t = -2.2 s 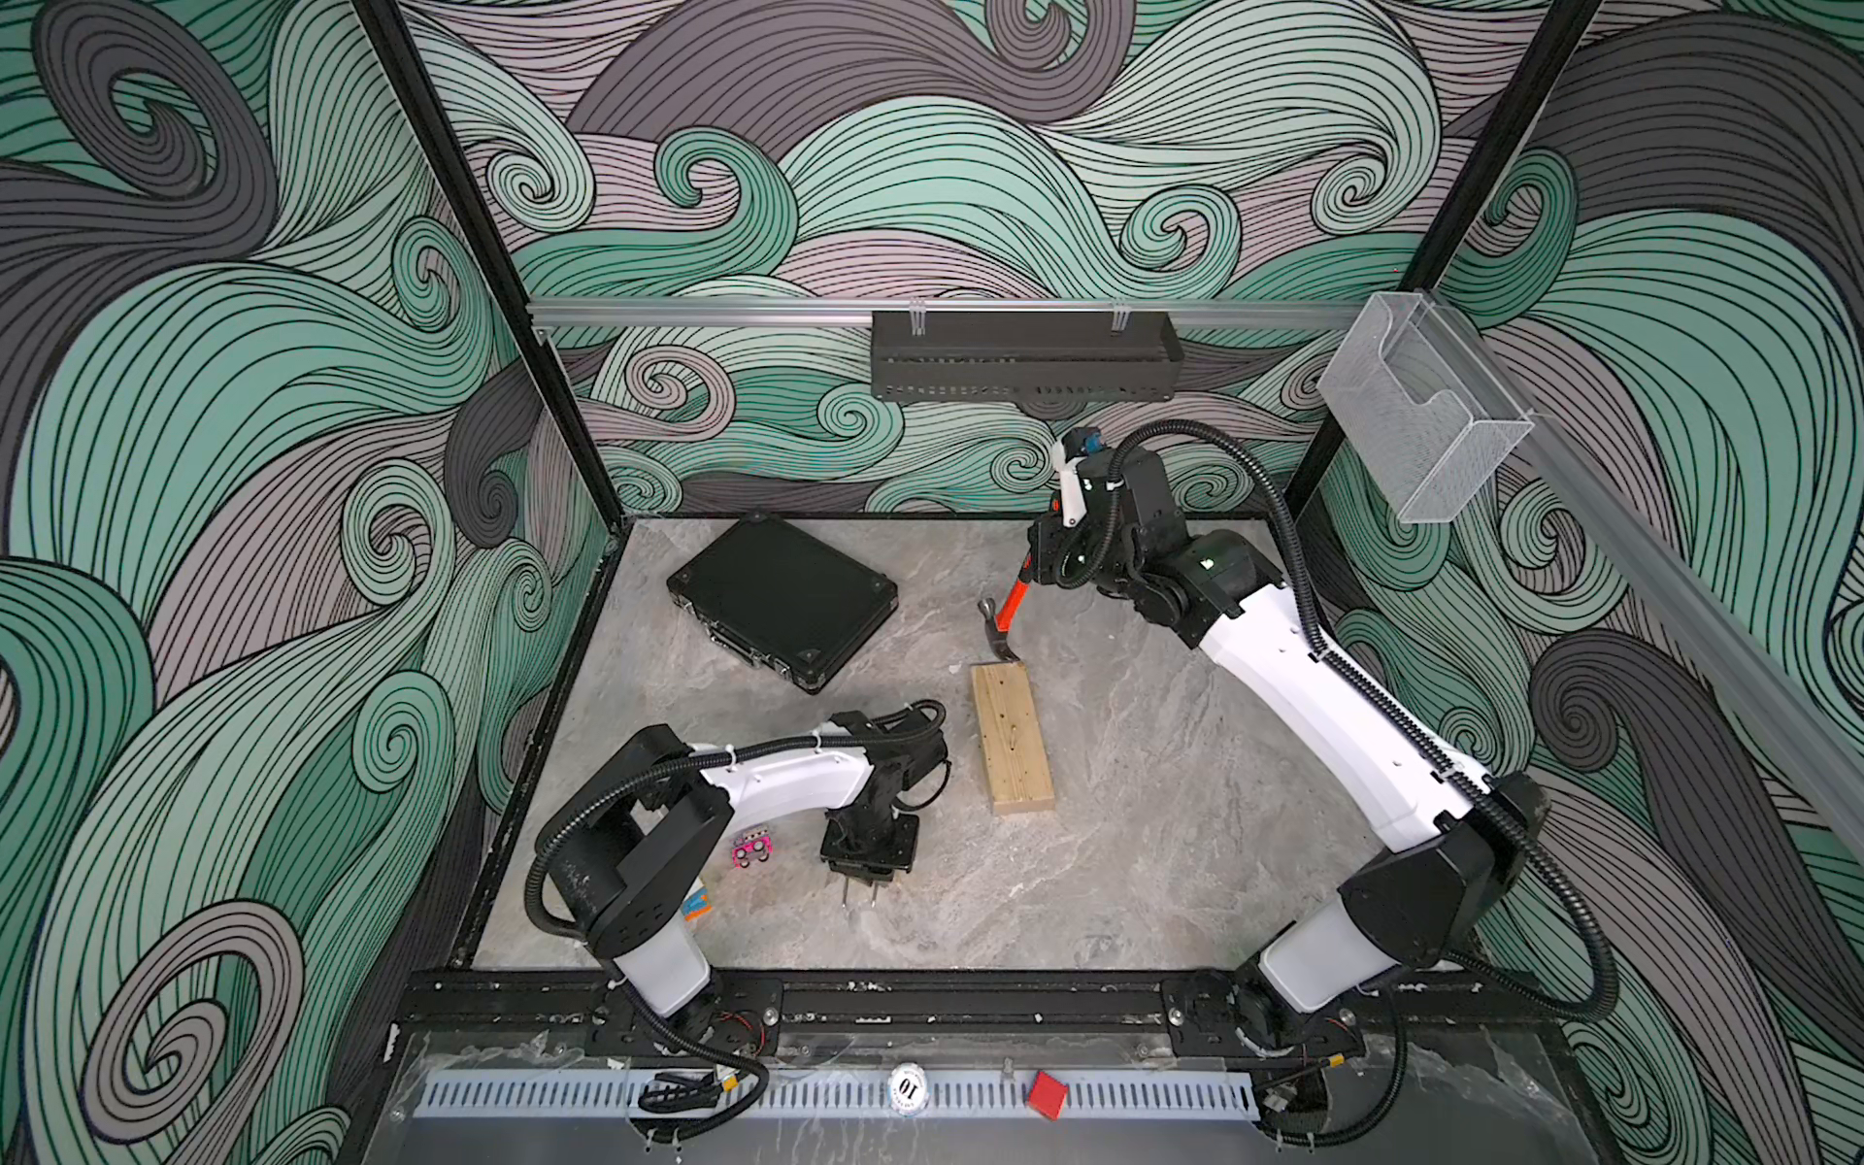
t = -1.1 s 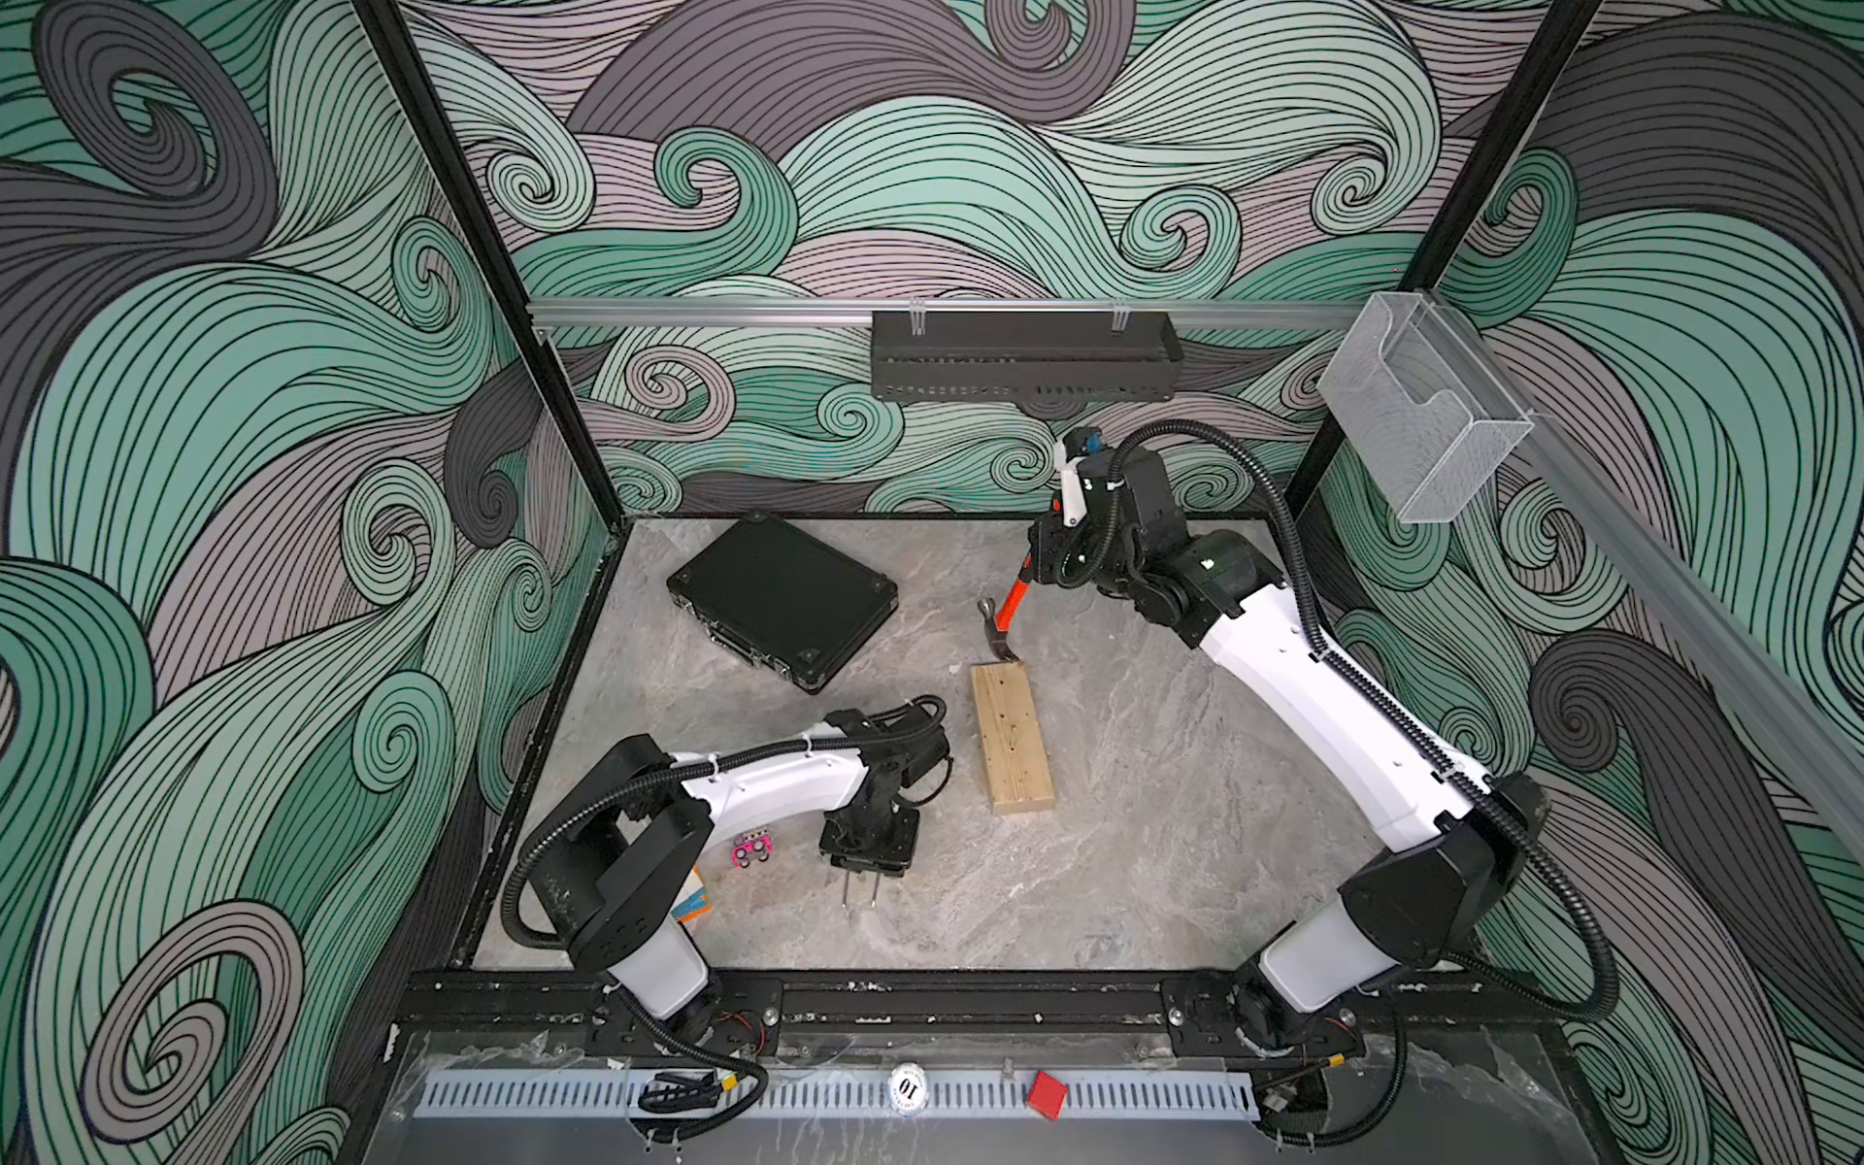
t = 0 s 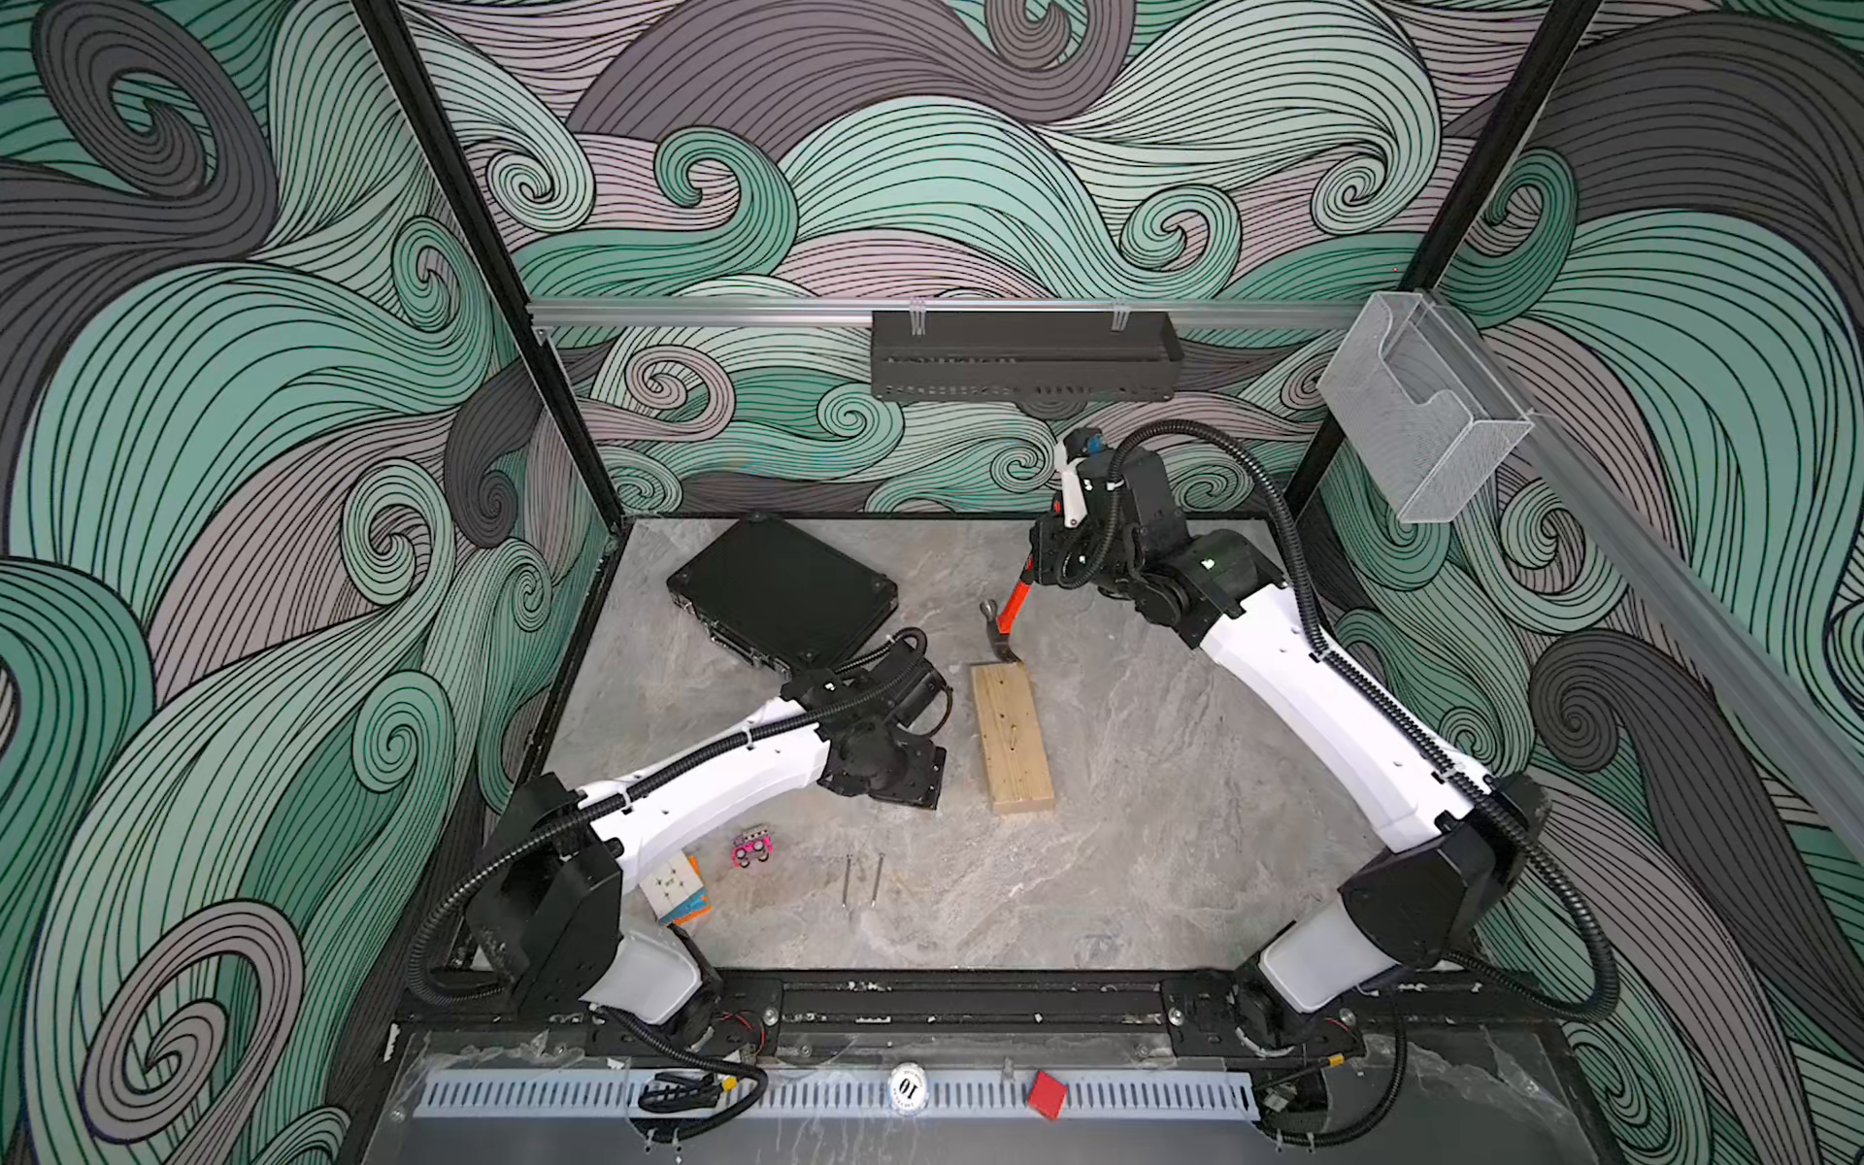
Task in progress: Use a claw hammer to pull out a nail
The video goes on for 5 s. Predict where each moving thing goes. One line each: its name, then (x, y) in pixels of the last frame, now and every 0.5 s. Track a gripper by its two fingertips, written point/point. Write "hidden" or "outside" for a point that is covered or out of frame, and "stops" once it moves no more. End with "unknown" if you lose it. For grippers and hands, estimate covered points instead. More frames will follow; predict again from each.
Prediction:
orange-handled claw hammer: (1022, 588) (1034, 585) (1040, 600) (1041, 603) (1042, 606) (1043, 609) (1041, 609) (1034, 610) (1033, 617) stops
robot's left gripper: (879, 783)/(935, 791) (904, 736)/(958, 735) (913, 751)/(963, 744) (923, 761)/(969, 753) (928, 763)/(972, 753) (930, 773)/(972, 763) (935, 772)/(974, 762) (940, 769)/(977, 760) (958, 758)/(989, 749) (971, 752)/(990, 746) (976, 749)/(989, 745)
robot's right gripper: (1034, 534)/(1049, 533) (1049, 531)/(1065, 530) (1051, 547)/(1066, 547) (1052, 556)/(1067, 556) (1054, 556)/(1069, 555) (1054, 556)/(1069, 555) (1054, 556)/(1069, 555) (1042, 558)/(1057, 558) (1041, 560)/(1055, 559) (1040, 579)/(1054, 579) (1040, 585)/(1054, 585)

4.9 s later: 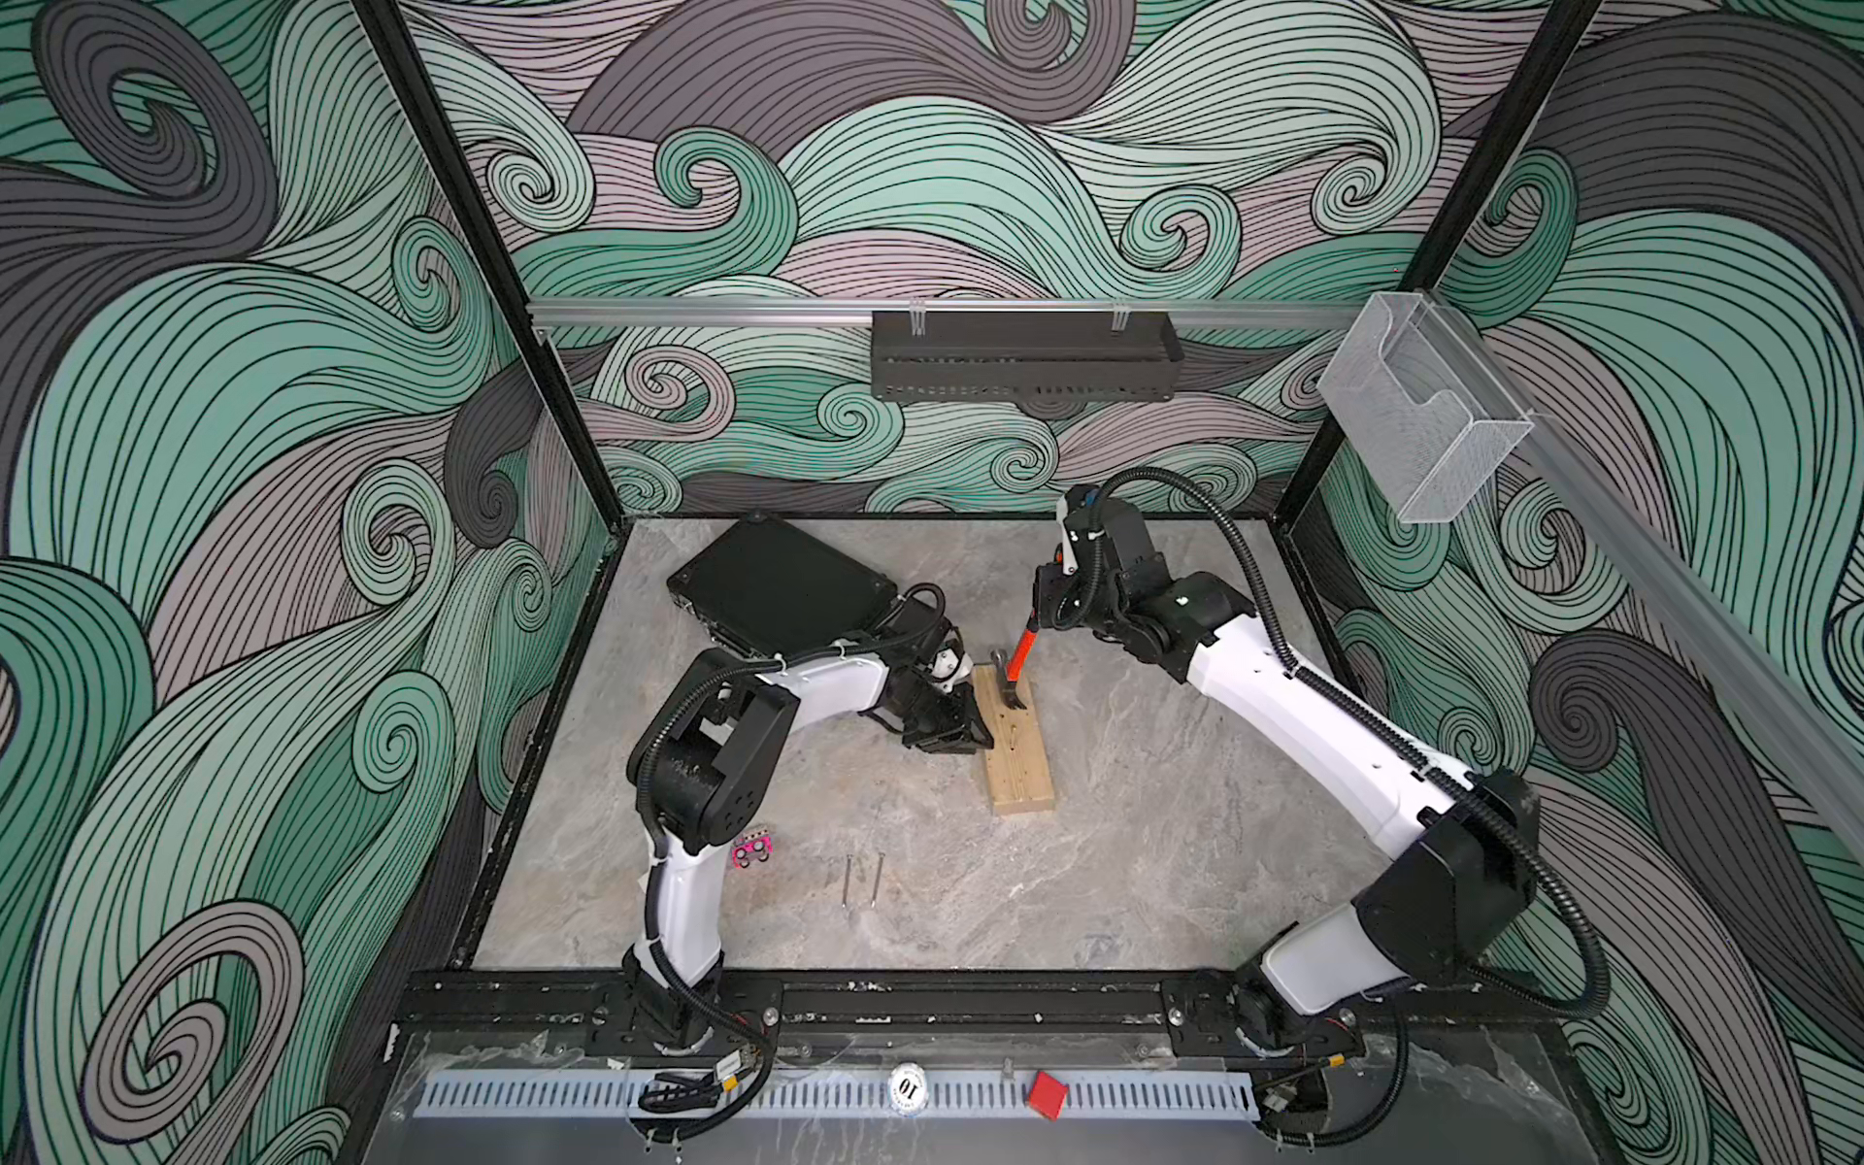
orange-handled claw hammer: (1031, 629) (1046, 638) (1040, 632) (1036, 626) (1031, 626) (1031, 626) (1030, 624) (1027, 629) (1022, 641) (1020, 659) (1021, 677)
robot's right gripper: (1039, 584)/(1053, 583) (1055, 587)/(1070, 588) (1051, 583)/(1065, 584) (1050, 579)/(1065, 581) (1050, 578)/(1064, 580) (1049, 578)/(1063, 580) (1049, 577)/(1063, 579) (1043, 579)/(1057, 580) (1035, 598)/(1050, 599) (1031, 617)/(1046, 617) (1032, 632)/(1048, 631)

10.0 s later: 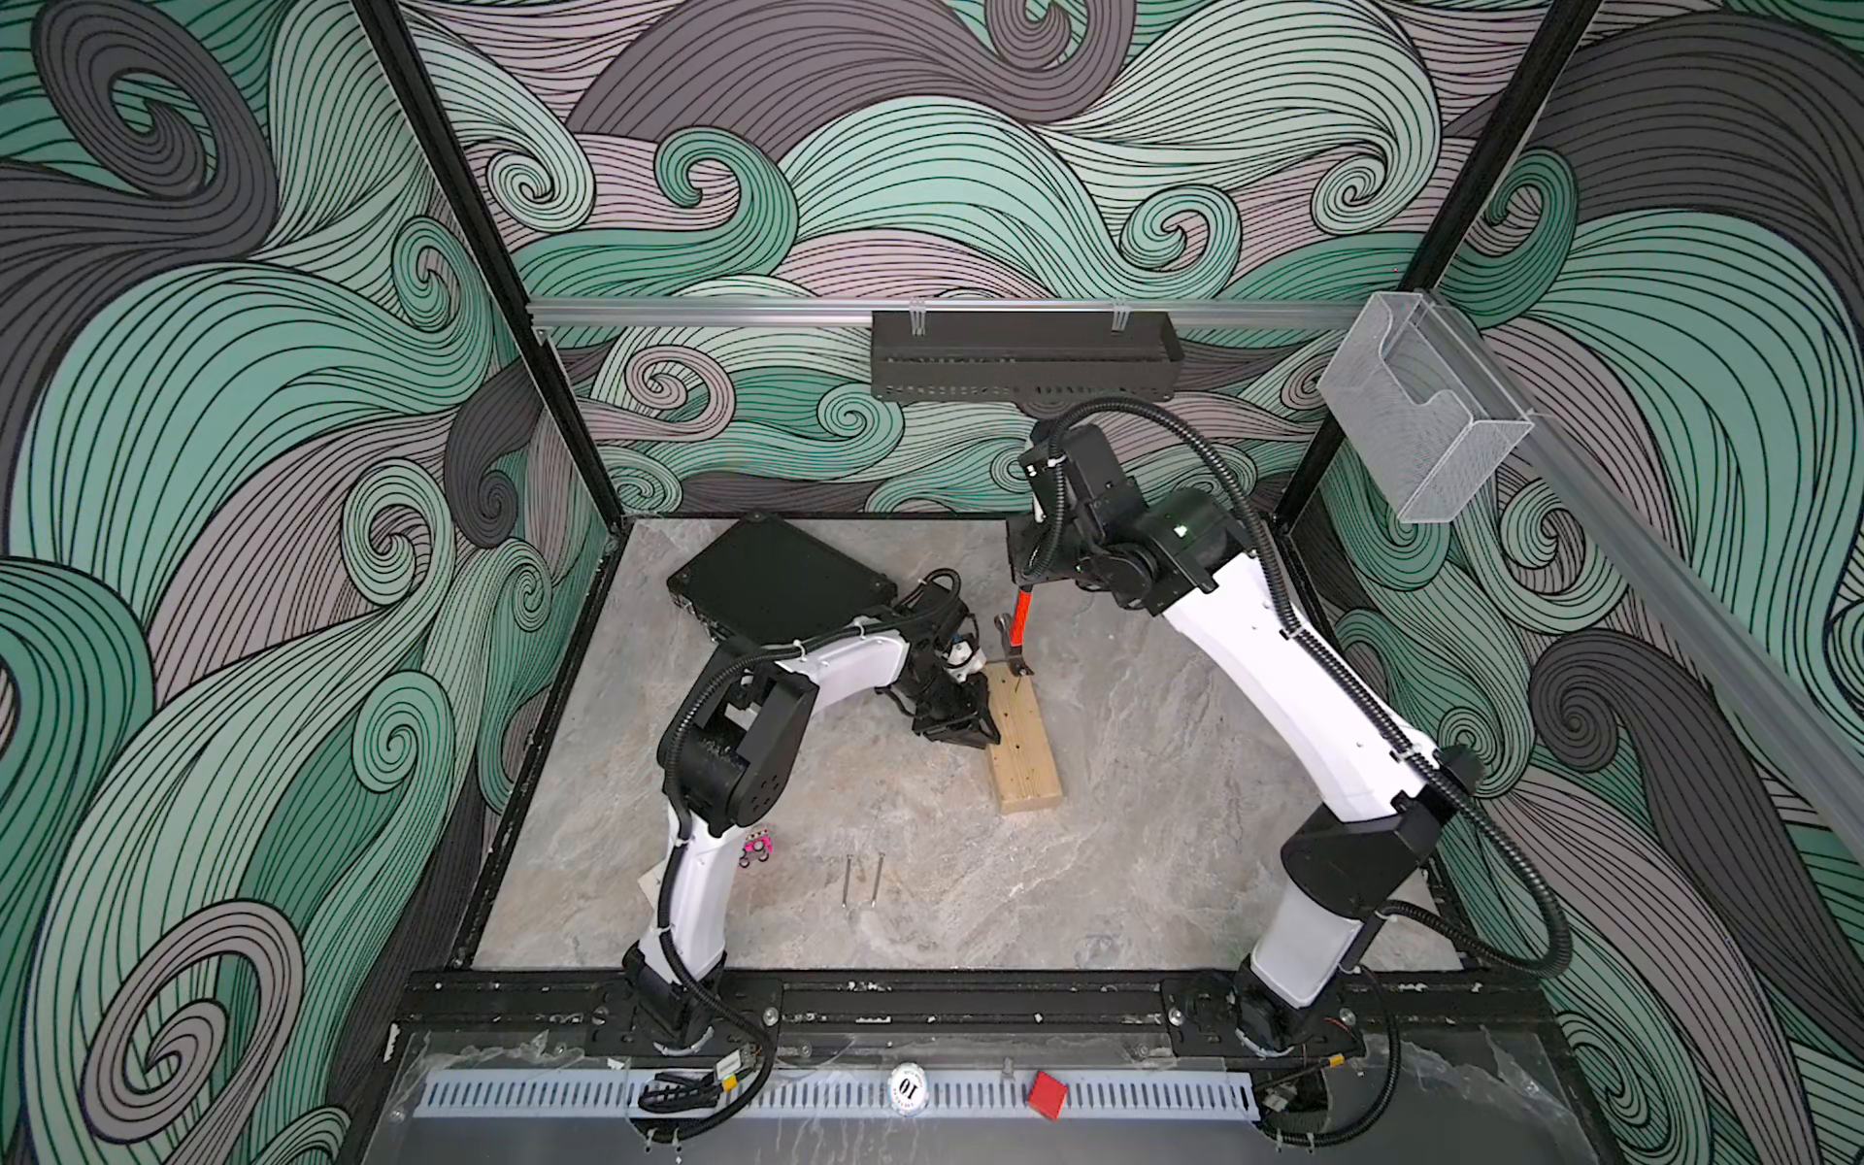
metal nail: (1025, 676) (1029, 674) (1022, 673) (1005, 674) (992, 675) (987, 676) (987, 676) (987, 676) (987, 676) hidden hidden
robot's left gripper: (987, 746)/(996, 744) (987, 745)/(997, 743) (970, 713)/(997, 715) (966, 681)/(996, 689) (978, 682)/(1005, 696) (985, 681)/(996, 687) (990, 684)/(993, 686) (992, 685)/(993, 686) (992, 685)/(993, 686) (996, 680)/(998, 681) (973, 715)/(974, 715)

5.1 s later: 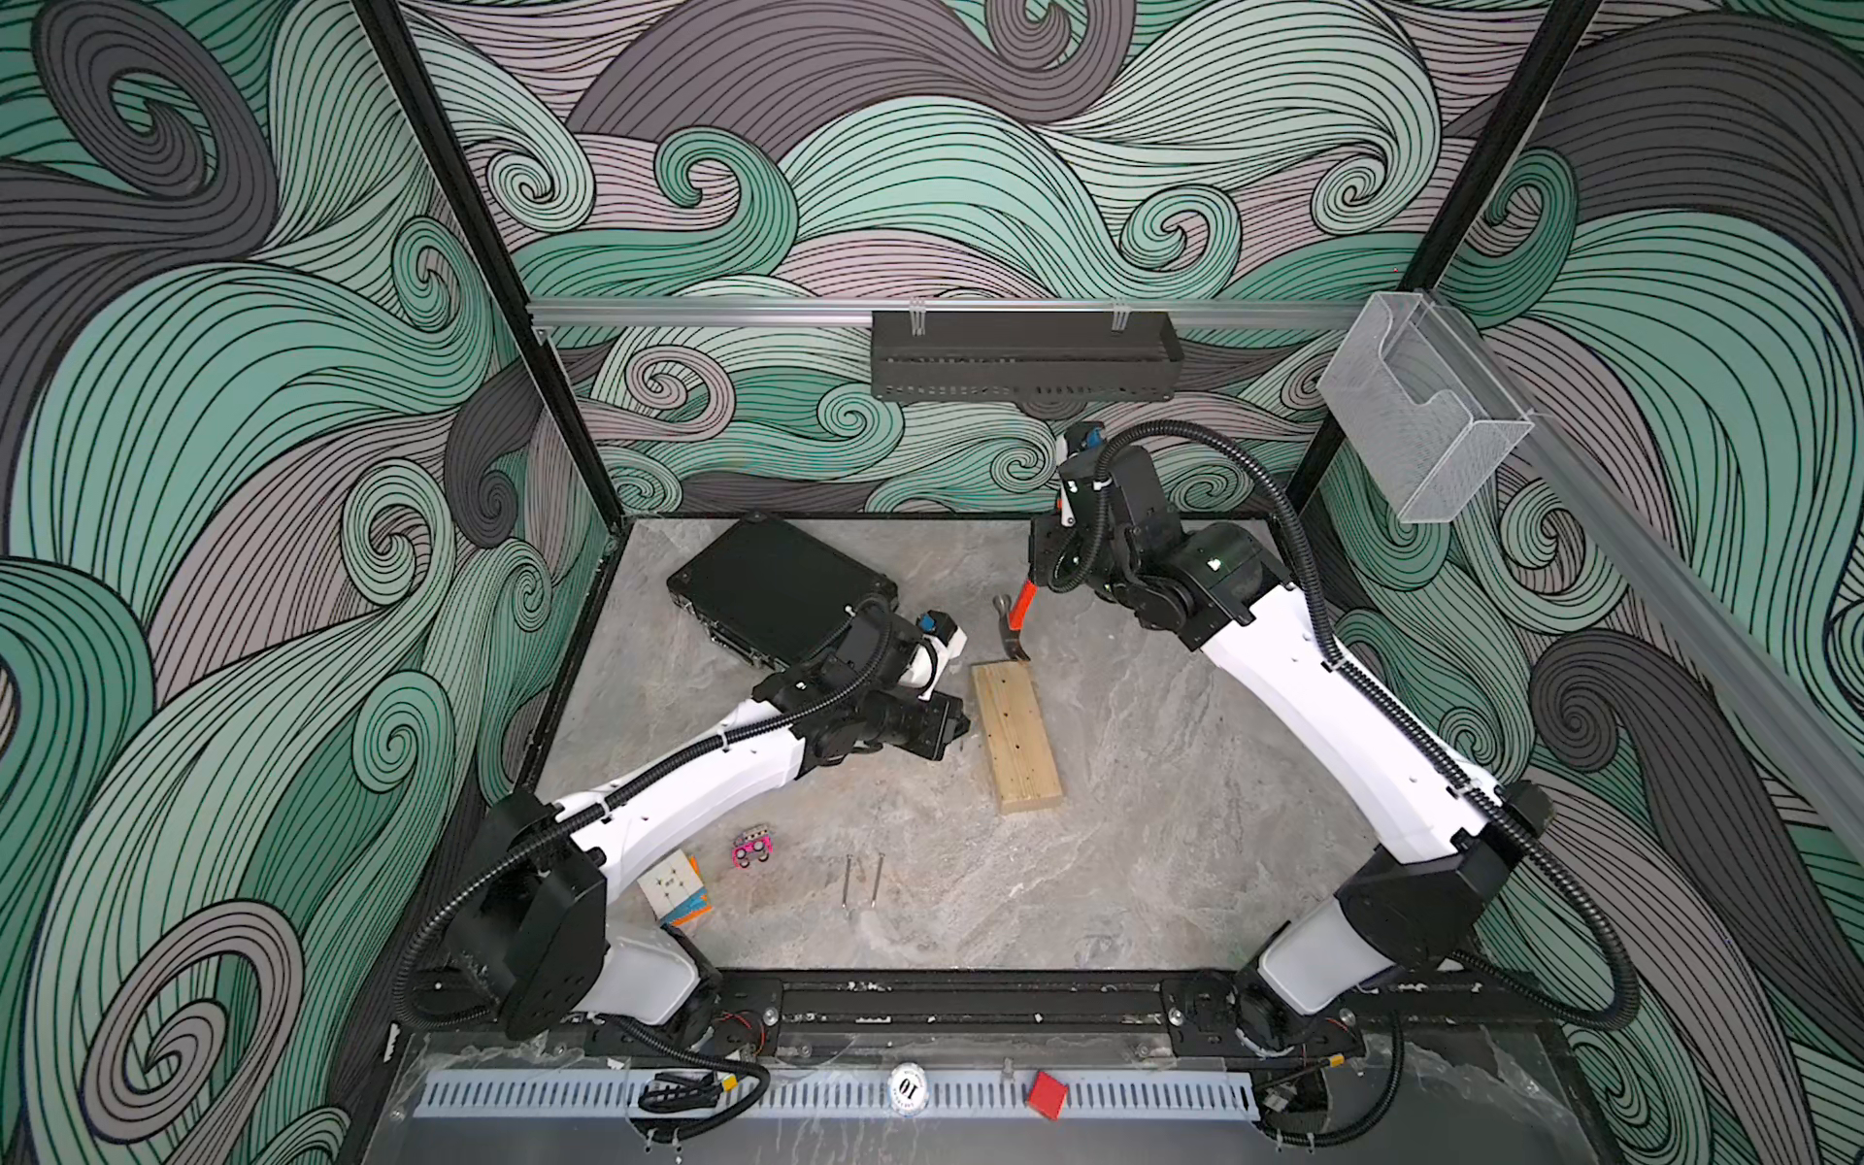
robot's left gripper: (966, 727)/(967, 727) (915, 820)/(916, 820) (905, 857)/(906, 857) (898, 871)/(899, 871) (898, 878)/(900, 878) (897, 877)/(903, 878) (894, 875)/(912, 876) (891, 872)/(922, 874) (878, 860)/(923, 867) (837, 812)/(910, 820) (829, 805)/(902, 814)

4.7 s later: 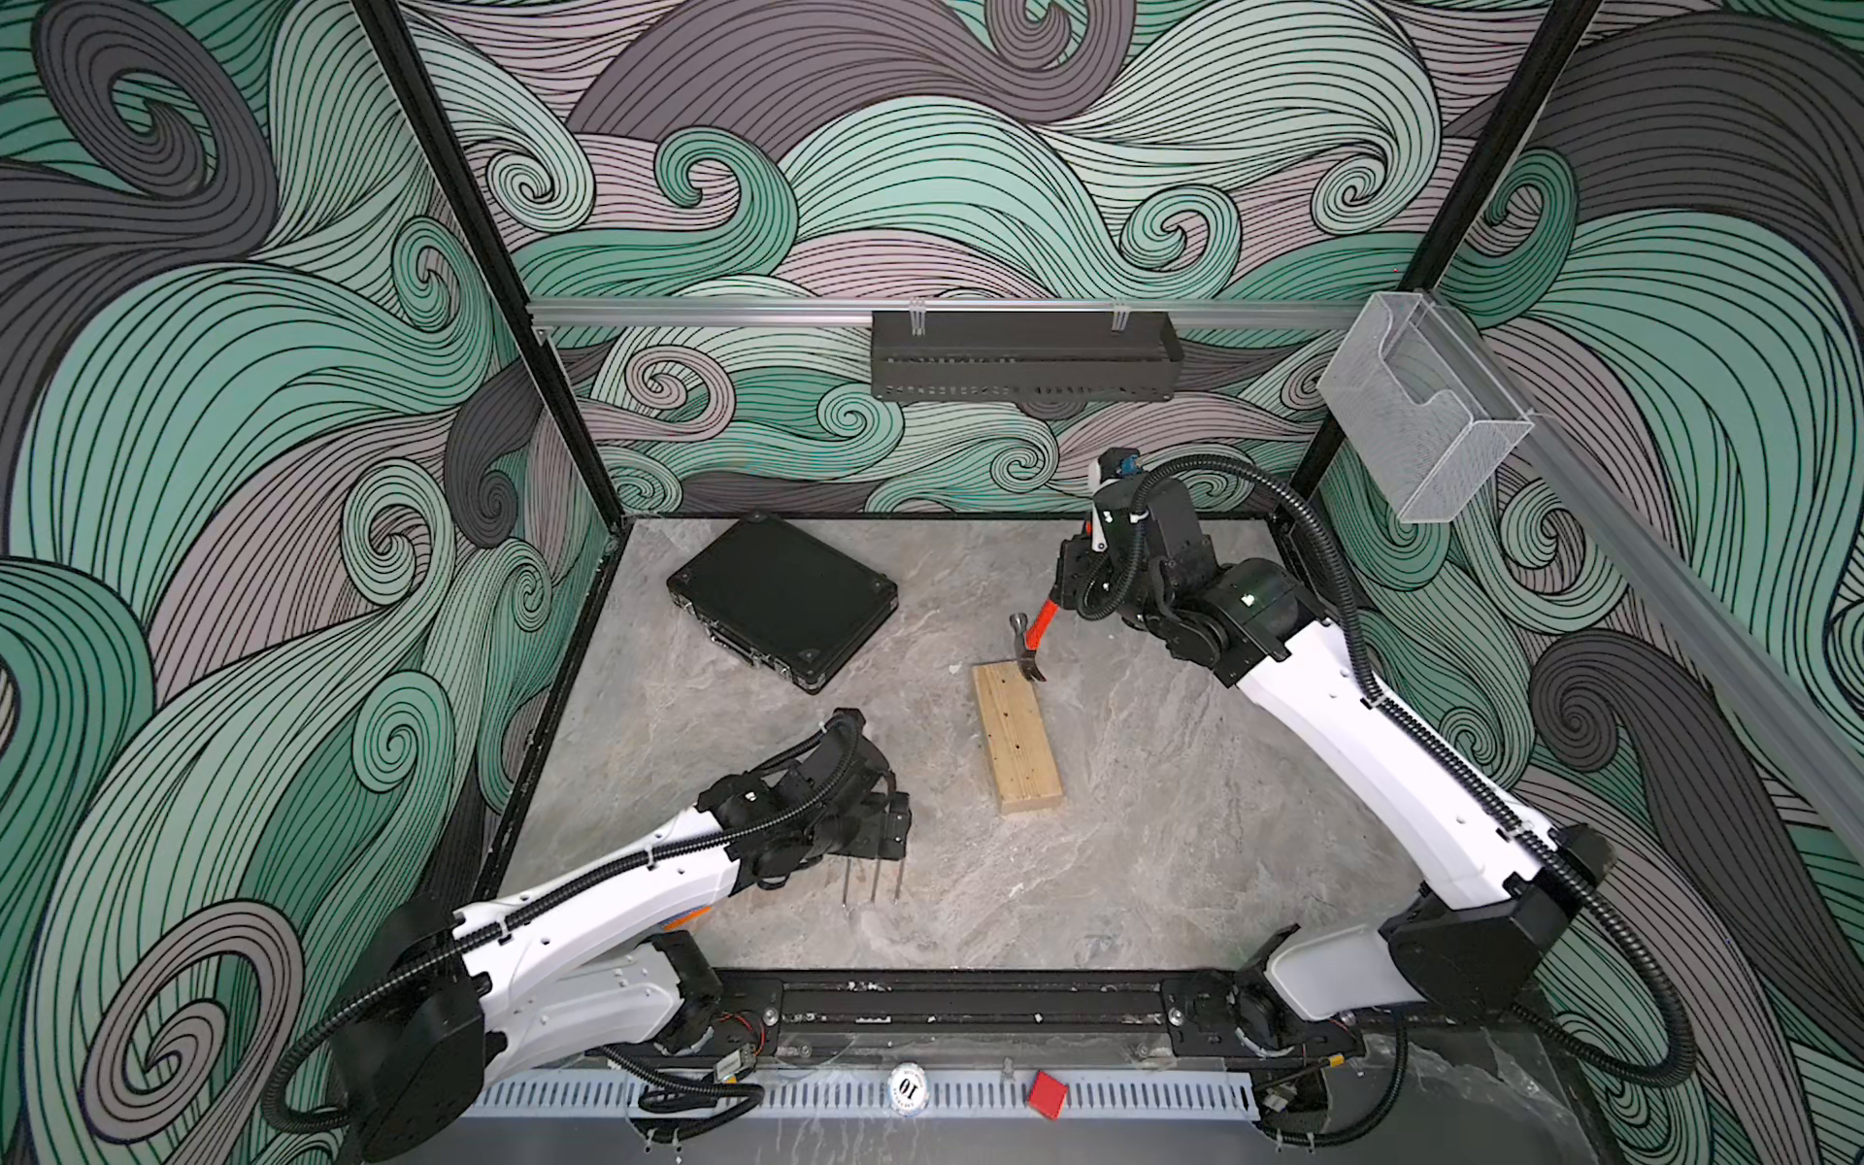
orange-handled claw hammer: (1051, 606) (1046, 594) (1047, 583) (1043, 580) (1020, 587) (986, 598) (977, 613) (976, 626) (969, 625) stops
robot's left gripper: (834, 812)/(907, 820) (828, 782)/(902, 792) (799, 693)/(875, 700) (825, 633)/(897, 656) (872, 623)/(937, 650) (939, 578)/(993, 604) (970, 581)/(1000, 598) (992, 594)/(1002, 602) (992, 594)/(1002, 600) (977, 591)/(987, 596) (970, 597)/(981, 603)
robot's right gripper: (1064, 553)/(1080, 553) (1062, 542)/(1078, 542) (1064, 520)/(1081, 519) (1061, 522)/(1077, 521) (1036, 529)/(1051, 527) (996, 538)/(1010, 536) (981, 545)/(994, 542) (980, 543)/(993, 541) (980, 541)/(993, 540) (962, 532)/(1030, 523) (981, 512)/(1052, 504)

